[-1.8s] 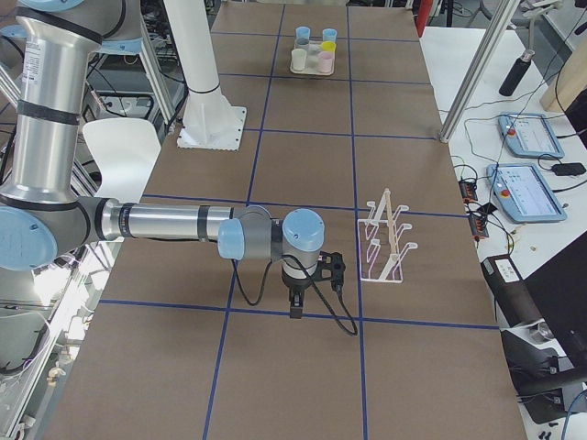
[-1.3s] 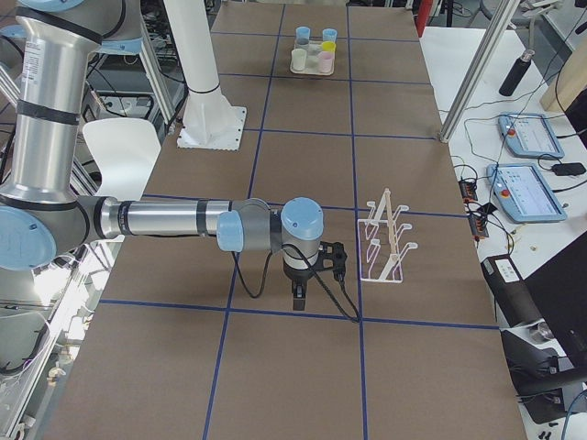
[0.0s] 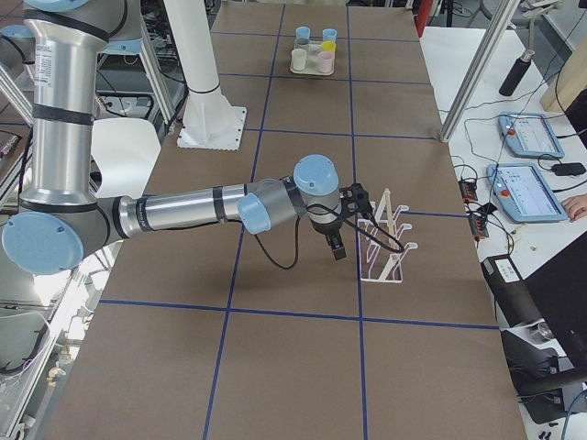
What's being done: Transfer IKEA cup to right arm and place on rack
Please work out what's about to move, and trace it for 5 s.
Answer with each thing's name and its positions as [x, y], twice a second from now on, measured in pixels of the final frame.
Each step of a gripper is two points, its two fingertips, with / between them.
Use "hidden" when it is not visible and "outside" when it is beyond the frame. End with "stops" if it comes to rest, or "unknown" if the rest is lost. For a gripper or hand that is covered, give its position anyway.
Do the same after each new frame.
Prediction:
light blue cup: [329, 38] [329, 38] [329, 38] [329, 38] [329, 38] [329, 38] [329, 38] [330, 35] [333, 31] [335, 26] [337, 23]
robot's left gripper: outside outside outside/[337, 7] [332, 10]/[329, 18] [329, 21]/[326, 27] [331, 26]/[329, 31] [332, 28]/[331, 32] [332, 30]/[332, 30] [332, 30]/[332, 30] [335, 24]/[335, 24] [342, 8]/[342, 8]
robot's right gripper: [327, 226]/[338, 254] [338, 178]/[350, 202] [335, 132]/[347, 152] [325, 121]/[337, 138] [323, 118]/[334, 135] [323, 118]/[334, 135] [323, 119]/[334, 135] [323, 119]/[334, 136] [323, 119]/[334, 136] [326, 119]/[338, 134] [326, 119]/[341, 132]

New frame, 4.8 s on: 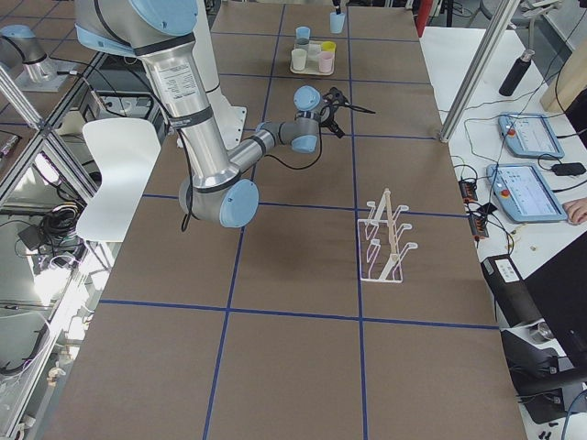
light blue cup: [337, 23] [339, 24] [341, 24] [341, 28] [330, 48] [319, 68] [315, 79] [313, 87] [313, 89] [313, 91] [318, 91]
robot's left gripper: [339, 14]/[339, 14] outside outside [342, 21]/[342, 21] [331, 49]/[331, 48] [318, 66]/[318, 66] [316, 75]/[316, 75] [312, 83]/[312, 83] [311, 86]/[311, 86] stops
robot's right gripper: [326, 119]/[340, 134] [326, 115]/[342, 127] [323, 109]/[340, 119] [319, 105]/[337, 115] [312, 104]/[330, 113] [304, 99]/[323, 106] [303, 99]/[323, 104] [303, 98]/[323, 102] stops

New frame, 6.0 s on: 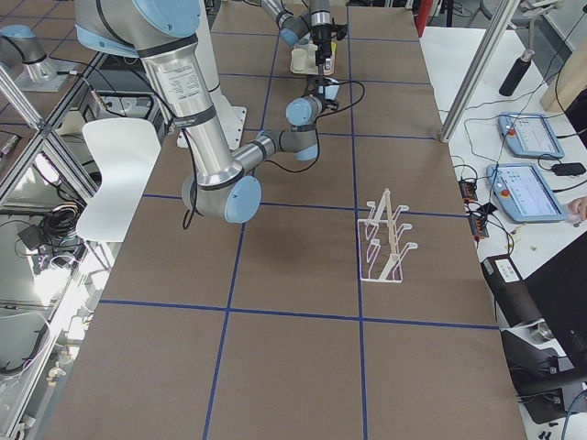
light blue cup: [329, 90] [359, 104] [388, 118] [410, 142] [423, 178] [432, 208] [425, 213] [418, 219] [417, 219] [415, 221] [410, 225]
robot's left gripper: [321, 77]/[326, 72] [330, 57]/[331, 58] [329, 32]/[328, 37] stops
robot's right gripper: [318, 97]/[332, 101] [337, 101]/[353, 102] [372, 123]/[390, 114] [419, 151]/[435, 136] [435, 191]/[449, 176] [432, 217]/[446, 202] [420, 226]/[434, 211] [417, 228]/[431, 214] [418, 224]/[431, 210] [416, 233]/[429, 219] [411, 233]/[423, 219]

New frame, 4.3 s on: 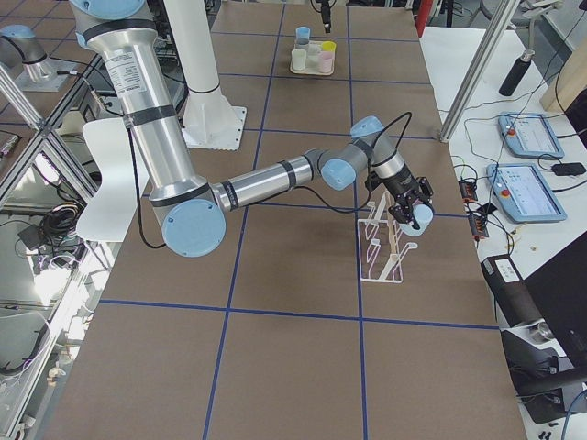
light blue cup: [417, 219] [412, 223] [408, 227] [404, 231] [401, 235] stops
robot's left gripper: [329, 29]/[328, 34] [329, 29]/[328, 34] [329, 30]/[328, 34] [330, 30]/[329, 35] [330, 30]/[328, 35] [330, 23]/[326, 30] [328, 17]/[322, 25] [323, 20]/[318, 28] [326, 26]/[324, 33] [332, 32]/[331, 39] [332, 35]/[331, 41]
robot's right gripper: [418, 228]/[430, 213] [413, 234]/[426, 219] [407, 234]/[419, 220] [403, 235]/[416, 220] [403, 227]/[419, 208] [401, 198]/[422, 178] [379, 172]/[406, 162] [344, 144]/[367, 150] [333, 138]/[354, 146] stops

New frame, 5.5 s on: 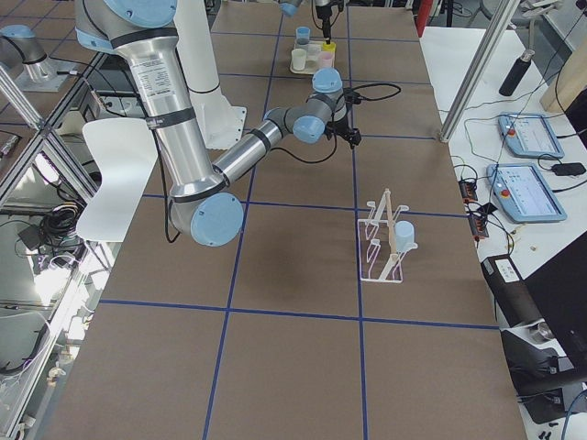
yellow cup: [328, 51] [330, 47] [332, 43] [334, 38] [333, 43] [333, 49] [332, 55] [324, 66] [316, 77] [310, 86] [309, 88]
robot's left gripper: [330, 40]/[329, 44] [330, 42]/[329, 43] [330, 41]/[330, 41] [334, 30]/[334, 30] [338, 17]/[338, 17] [340, 20]/[340, 20] [331, 48]/[331, 48] [324, 65]/[324, 65] [314, 74]/[314, 74] [310, 80]/[310, 80] [308, 81]/[308, 81]
robot's right gripper: [331, 139]/[352, 147] [330, 139]/[351, 147] [330, 138]/[351, 146] [325, 134]/[347, 141] [320, 128]/[341, 134] [312, 122]/[333, 127] [303, 114]/[323, 119] [299, 105]/[319, 110] [298, 101]/[318, 107] stops

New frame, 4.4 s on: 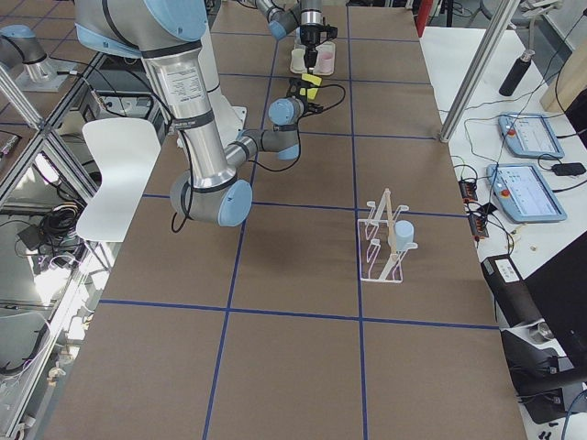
yellow cup: [310, 86] [309, 87] [308, 89] [307, 90] [311, 92] [316, 95] [326, 101] [349, 115] [371, 128] [388, 148] [405, 171]
robot's left gripper: [310, 79]/[310, 79] [308, 81]/[308, 81] [307, 83]/[307, 83] [306, 83]/[306, 83] [306, 83]/[306, 83] [307, 80]/[310, 79] [318, 70]/[323, 70] [328, 47]/[328, 52] [331, 24]/[329, 31] stops
robot's right gripper: [298, 100]/[318, 106] [298, 98]/[318, 103] [295, 97]/[315, 102] [296, 95]/[314, 100] [299, 95]/[313, 99] [301, 96]/[315, 100] [317, 107]/[331, 111] [334, 118]/[349, 117] [361, 135]/[377, 127] [401, 155]/[416, 141] [418, 180]/[431, 166]

